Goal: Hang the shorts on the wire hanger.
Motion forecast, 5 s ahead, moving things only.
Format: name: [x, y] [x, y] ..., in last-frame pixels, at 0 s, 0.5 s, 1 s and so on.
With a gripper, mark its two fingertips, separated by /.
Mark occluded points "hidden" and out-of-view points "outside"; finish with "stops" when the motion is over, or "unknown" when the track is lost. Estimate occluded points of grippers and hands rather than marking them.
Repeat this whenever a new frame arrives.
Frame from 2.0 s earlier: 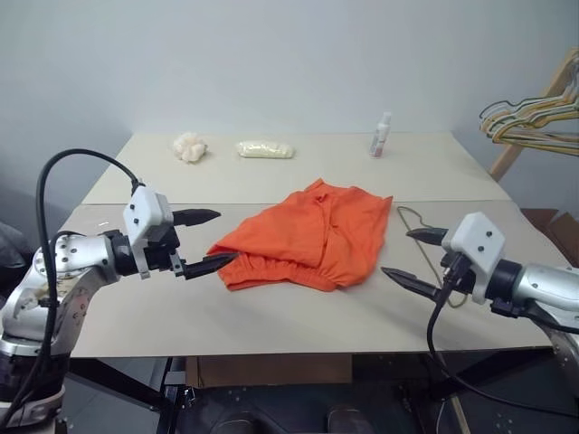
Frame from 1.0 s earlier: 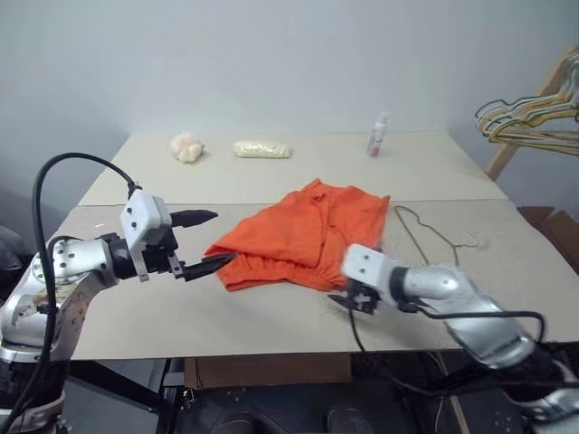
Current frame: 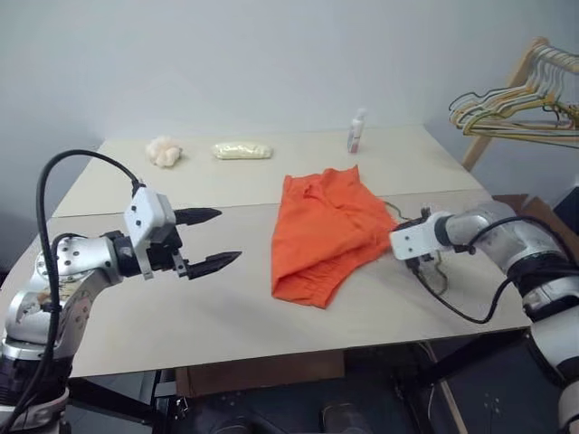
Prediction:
orange shorts: [327, 233] [325, 235] [329, 233] [337, 231] [345, 228] [349, 227] [340, 233] [330, 246] [318, 242] [313, 241] [308, 239]
olive green wire hanger: [422, 242] [417, 242] [422, 244] [427, 244] [432, 245] [433, 246] [426, 240] [422, 239] [410, 234] [400, 231] [391, 229]
left gripper: [223, 212]/[242, 252] [226, 214]/[244, 254] [231, 212]/[248, 251] [235, 213]/[251, 253] [239, 214]/[255, 254] [260, 215]/[272, 259] [278, 216]/[289, 261] [306, 224]/[316, 267] [361, 230]/[371, 258] [319, 225]/[325, 244] [277, 220]/[278, 231]
right gripper: [395, 231]/[394, 237] [338, 264]/[334, 306] [303, 282]/[299, 299] [334, 276]/[332, 300] [366, 269]/[364, 300] [380, 272]/[378, 297] [362, 297]/[367, 308] [356, 313]/[360, 321] [353, 308]/[354, 312] [351, 304]/[353, 309] [350, 301]/[352, 305]

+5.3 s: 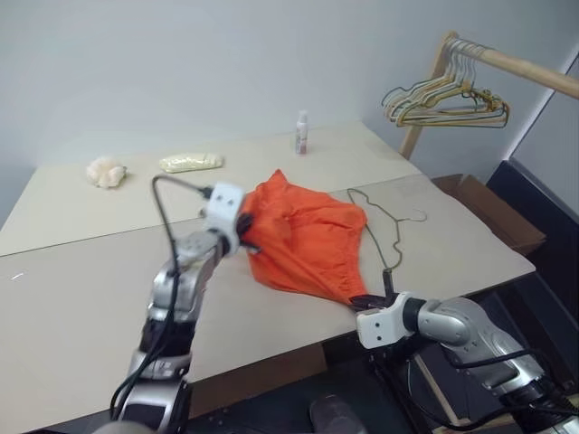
orange shorts: [306, 239] [304, 239] [309, 240] [310, 240] [306, 239] [301, 242] [282, 258] [274, 268] [272, 269] [268, 184] [285, 43]
olive green wire hanger: [385, 228] [407, 233] [426, 239] [432, 240] [421, 236] [411, 233] [410, 234] [414, 235] [413, 235] [413, 232] [415, 231]
left gripper: [252, 217]/[250, 222] [225, 243]/[221, 259] [215, 251]/[207, 282] [218, 250]/[210, 285] [236, 246]/[232, 265] [232, 264]/[232, 269] [191, 318]/[192, 322] [182, 356]/[183, 360] [187, 361]/[188, 366] [180, 182]/[181, 187] outside
right gripper: [349, 298]/[351, 303] [350, 298]/[352, 303] [351, 300]/[352, 304] [352, 300]/[354, 304] [355, 299]/[357, 303] [354, 296]/[356, 301] [351, 291]/[353, 296] [346, 281]/[349, 287] [342, 269]/[345, 273] [351, 149]/[352, 154] [355, 0]/[354, 0]

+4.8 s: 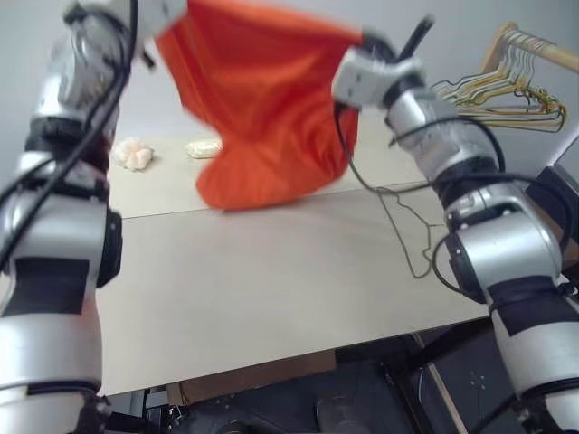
orange shorts: [265, 101] [280, 115] [271, 235] [267, 271] [269, 280] [281, 280] [266, 282] [256, 285] stops
olive green wire hanger: [415, 231] [411, 231] [403, 231] [410, 232] [430, 240] [448, 243] [426, 236] [413, 231] [401, 226] [372, 212] [343, 199]
left gripper: [172, 7]/[174, 13] outside [185, 306]/[186, 310] [188, 354]/[189, 360] [189, 357]/[181, 387] [232, 211]/[250, 261] [269, 189]/[287, 234] [283, 189]/[300, 233] [280, 185]/[297, 229] [276, 165]/[295, 206] [272, 145]/[292, 184]
right gripper: [362, 34]/[361, 40] [348, 95]/[348, 96] [337, 252]/[339, 257] [344, 296]/[346, 300] [346, 307]/[351, 326] [429, 234]/[402, 262] [437, 238]/[419, 261] [434, 239]/[423, 264] [419, 237]/[414, 251] [405, 224]/[403, 233] [390, 212]/[392, 216]

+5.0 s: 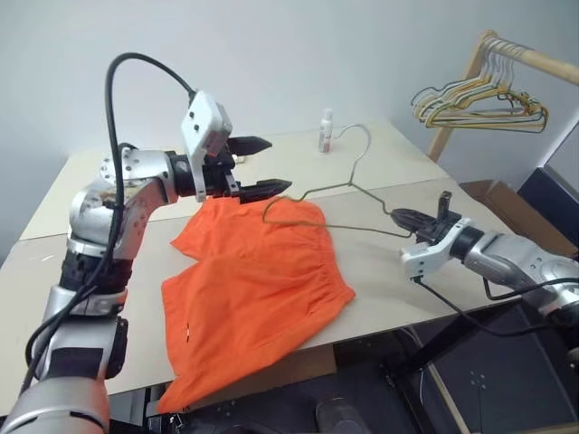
orange shorts: [252, 285] [242, 287] [237, 288] [237, 288] [247, 287] [258, 285] [257, 285] [260, 284] [273, 281] [289, 278] [294, 277]
olive green wire hanger: [343, 199] [328, 201] [327, 190] [327, 186] [327, 189] [326, 192] [328, 201] [360, 230] [411, 266] [435, 279] [439, 282]
left gripper: [272, 145]/[292, 184] [278, 207]/[283, 239] [278, 225]/[280, 238] [277, 223]/[277, 226] [275, 225]/[275, 229] [273, 227]/[272, 231] [274, 224]/[274, 235] [264, 202]/[271, 231] [243, 188]/[258, 231] [243, 206]/[255, 251] [243, 211]/[254, 257]
right gripper: [390, 212]/[392, 216] [379, 202]/[381, 207] [379, 192]/[381, 199] [376, 190]/[377, 206] [375, 200]/[375, 216] [374, 210]/[372, 227] [373, 231]/[372, 236] [391, 276]/[390, 280] [422, 326]/[422, 330] [438, 343]/[438, 347] [439, 346]/[439, 350]

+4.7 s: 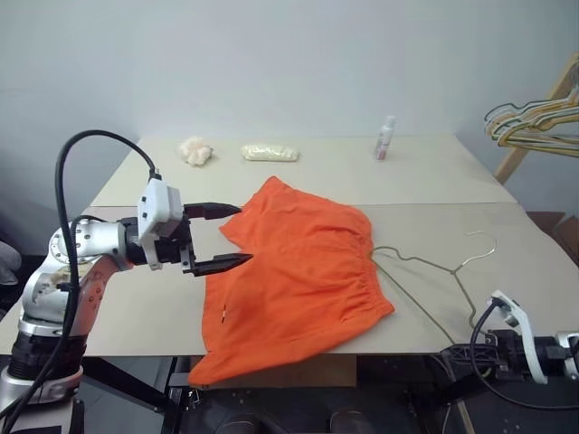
orange shorts: [292, 278] [295, 276] [297, 274] [289, 276] [279, 277] [273, 275] [287, 271] [291, 267] [292, 266] [287, 269] [278, 274]
olive green wire hanger: [440, 285] [438, 280] [437, 275] [424, 277] [404, 269] [394, 259] [406, 249] [390, 244] [385, 235] [381, 249] [376, 263]
left gripper: [242, 210]/[253, 256] [243, 211]/[255, 258] [244, 213]/[256, 259] [245, 213]/[256, 260] [246, 213]/[256, 260] [246, 213]/[257, 260] [244, 214]/[255, 261] [243, 214]/[253, 261] [242, 213]/[252, 260] [237, 217]/[250, 264] [236, 221]/[250, 268]
right gripper: [441, 350]/[441, 354] [438, 344]/[438, 347] [436, 338]/[436, 341] [428, 340]/[428, 343] [406, 327]/[406, 331] [394, 313]/[394, 317] [401, 305]/[401, 308] [388, 300]/[388, 304] [390, 292]/[391, 296] [393, 308]/[394, 311] [392, 322]/[393, 326]

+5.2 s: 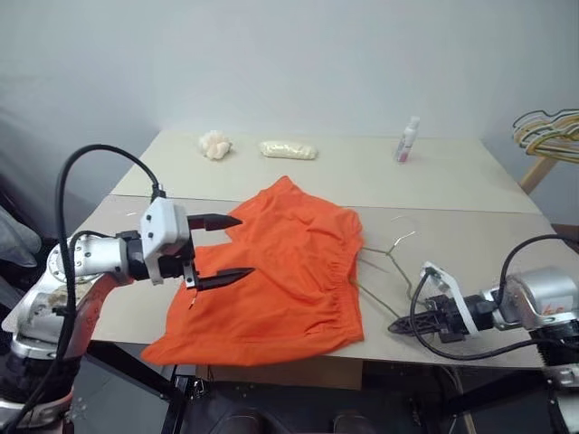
orange shorts: [270, 278] [287, 270] [283, 266] [259, 267] [243, 277] [233, 283] [233, 287] [233, 287] [233, 284] [238, 284] [242, 284]
olive green wire hanger: [375, 267] [384, 244] [362, 218] [301, 196] [290, 192] [285, 194] [282, 205] [283, 198] [279, 185] [274, 186] [269, 193]
left gripper: [242, 222]/[255, 269] [248, 222]/[259, 269] [240, 193]/[251, 242] [221, 122]/[232, 176] [244, 181]/[240, 231] [239, 191]/[240, 236] [247, 216]/[248, 221] [242, 216]/[243, 221] [238, 212]/[238, 216] [236, 215]/[236, 218] [232, 221]/[232, 224]
right gripper: [388, 326]/[389, 330] [381, 297]/[382, 301] [371, 268]/[372, 272] [346, 243]/[345, 248] [340, 241]/[339, 246] [338, 241]/[337, 245] [339, 241]/[338, 246] [388, 195]/[370, 223] [375, 263]/[354, 278] [302, 261]/[300, 265] [318, 250]/[318, 254]

